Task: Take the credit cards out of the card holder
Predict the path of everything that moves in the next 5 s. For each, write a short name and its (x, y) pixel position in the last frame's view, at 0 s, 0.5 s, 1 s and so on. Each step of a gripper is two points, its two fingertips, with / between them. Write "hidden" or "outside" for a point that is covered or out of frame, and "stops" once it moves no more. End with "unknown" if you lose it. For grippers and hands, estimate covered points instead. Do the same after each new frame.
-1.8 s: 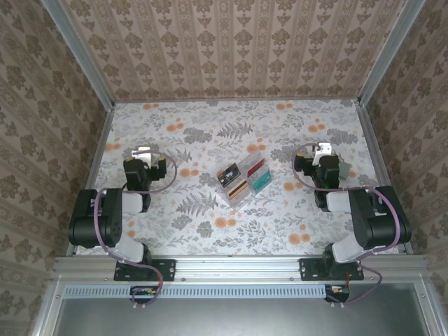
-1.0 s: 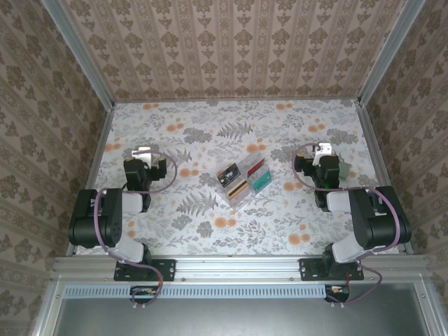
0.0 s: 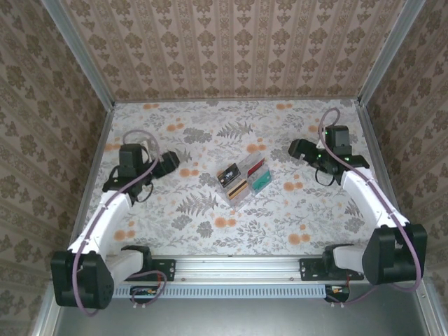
clear acrylic card stand: (243, 180) (243, 180) (243, 180) (241, 175) (237, 161) stops
green card holder wallet: hidden hidden (335, 167) (335, 167) (335, 167) (335, 167) (335, 167) (330, 169) (309, 179) (287, 189) (272, 196)
robot's left gripper: (156, 168)/(175, 159) (195, 205)/(205, 202) (210, 198)/(215, 197) (212, 192)/(216, 190) (204, 175)/(209, 173) (179, 170)/(192, 163) (159, 174)/(181, 164) (158, 179)/(180, 169) (163, 181)/(184, 171) (172, 180)/(192, 170) (175, 181)/(195, 172)
robot's right gripper: (292, 149)/(312, 158) (272, 179)/(283, 183) (269, 190)/(273, 192) (264, 187)/(267, 188) (250, 174)/(254, 175) (280, 152)/(297, 160) (321, 149)/(341, 161) (316, 156)/(336, 167) (268, 180)/(289, 186) (281, 171)/(303, 179) (275, 181)/(295, 187)

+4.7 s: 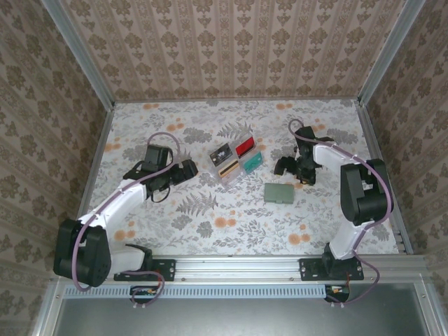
green card holder wallet: (279, 193) (268, 197) (257, 201) (249, 204) (244, 204) (243, 204) (240, 204) (229, 203) (225, 203) (232, 207) (238, 209)
robot's left gripper: (172, 180)/(193, 170) (177, 182)/(197, 173) (192, 191)/(210, 183) (217, 206)/(229, 199) (226, 208)/(236, 201) (229, 207)/(236, 201) (230, 202)/(233, 200) (220, 191)/(223, 191) (222, 194)/(226, 194) (232, 197)/(245, 200) (222, 193)/(242, 192)
robot's right gripper: (279, 175)/(300, 182) (270, 186)/(289, 192) (254, 198)/(271, 203) (256, 199)/(266, 201) (251, 204)/(260, 206) (250, 201)/(256, 202) (244, 203)/(250, 205) (253, 182)/(269, 185) (283, 178)/(305, 187) (300, 184)/(323, 196) (278, 190)/(298, 196)

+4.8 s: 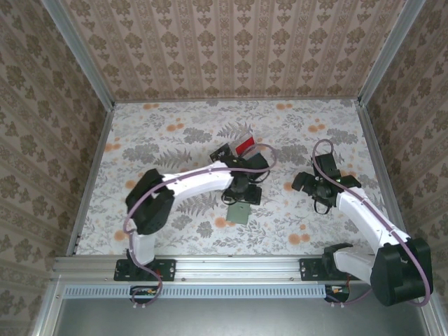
green card holder wallet: (239, 210) (237, 208) (235, 207) (232, 205) (233, 205) stops
robot's left gripper: (235, 198)/(253, 201) (210, 204)/(233, 200) (214, 209)/(227, 204) (218, 209)/(227, 204) (223, 210)/(230, 205) (228, 204)/(230, 202) (229, 203)/(230, 202) (229, 203)/(230, 202) (229, 203)/(230, 202) (228, 204)/(229, 203) (223, 208)/(230, 204)
robot's right gripper: (299, 185)/(320, 195) (257, 198)/(275, 203) (244, 207)/(253, 210) (238, 202)/(245, 203) (237, 203)/(244, 204) (238, 200)/(246, 201) (238, 194)/(249, 194) (234, 200)/(245, 200) (236, 199)/(245, 199) (252, 197)/(261, 197) (244, 196)/(252, 196)

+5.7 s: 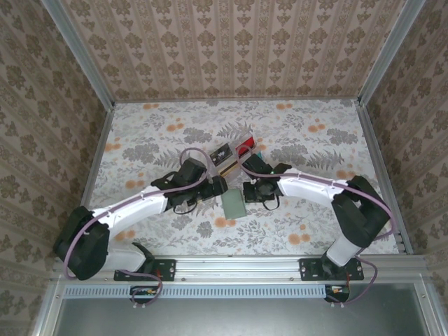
green card holder wallet: (234, 204) (248, 196) (237, 200) (230, 203) (234, 203) (237, 202) stops
robot's left gripper: (202, 195)/(223, 187) (186, 187)/(208, 177) (182, 185)/(203, 175) (196, 191)/(214, 183) (215, 203)/(225, 199) (218, 203)/(226, 200) (219, 204)/(228, 200) (225, 205)/(234, 202) (226, 206)/(233, 204) stops
robot's right gripper: (249, 197)/(251, 197) (251, 187)/(252, 187) (232, 191)/(233, 191) (255, 190)/(256, 191) (263, 195)/(264, 195) (265, 198)/(266, 198) (265, 198)/(266, 198) (263, 199)/(265, 199) (263, 197)/(272, 198) (253, 191)/(266, 191) (240, 208)/(250, 208)

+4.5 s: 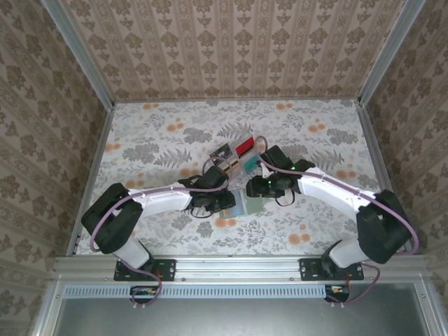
robot's left gripper: (227, 205)/(232, 204) (229, 205)/(232, 204) (229, 205)/(232, 204) (225, 210)/(230, 208) (225, 205)/(229, 203) (227, 209)/(232, 206) (230, 207)/(235, 205) (235, 204)/(239, 202) (242, 199)/(249, 196) (243, 197)/(253, 192) (212, 200)/(228, 193)
robot's right gripper: (249, 193)/(262, 193) (240, 208)/(250, 208) (242, 208)/(250, 208) (243, 208)/(250, 208) (244, 208)/(250, 208) (244, 208)/(250, 208) (244, 208)/(250, 208) (244, 206)/(252, 206) (258, 194)/(268, 194) (258, 188)/(268, 188) (239, 199)/(250, 198)

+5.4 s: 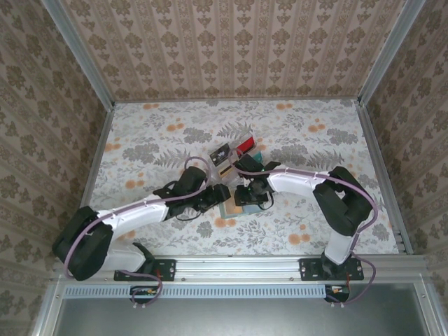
green card holder wallet: (242, 202) (242, 202) (242, 202) (242, 202) (242, 202) (242, 202) (240, 203) (234, 205) stops
robot's left gripper: (217, 202)/(229, 195) (225, 206)/(234, 202) (226, 207)/(235, 203) (224, 206)/(231, 203) (225, 205)/(231, 203) (225, 206)/(230, 204) (229, 203)/(231, 203) (221, 205)/(224, 204) (236, 198)/(248, 194) (223, 199)/(234, 195) (222, 204)/(229, 201)
robot's right gripper: (239, 204)/(248, 203) (241, 204)/(248, 203) (241, 204)/(248, 203) (241, 203)/(248, 203) (241, 203)/(248, 203) (241, 203)/(248, 203) (241, 203)/(248, 202) (248, 191)/(260, 190) (257, 187)/(269, 188) (252, 196)/(261, 197) (239, 198)/(246, 197)

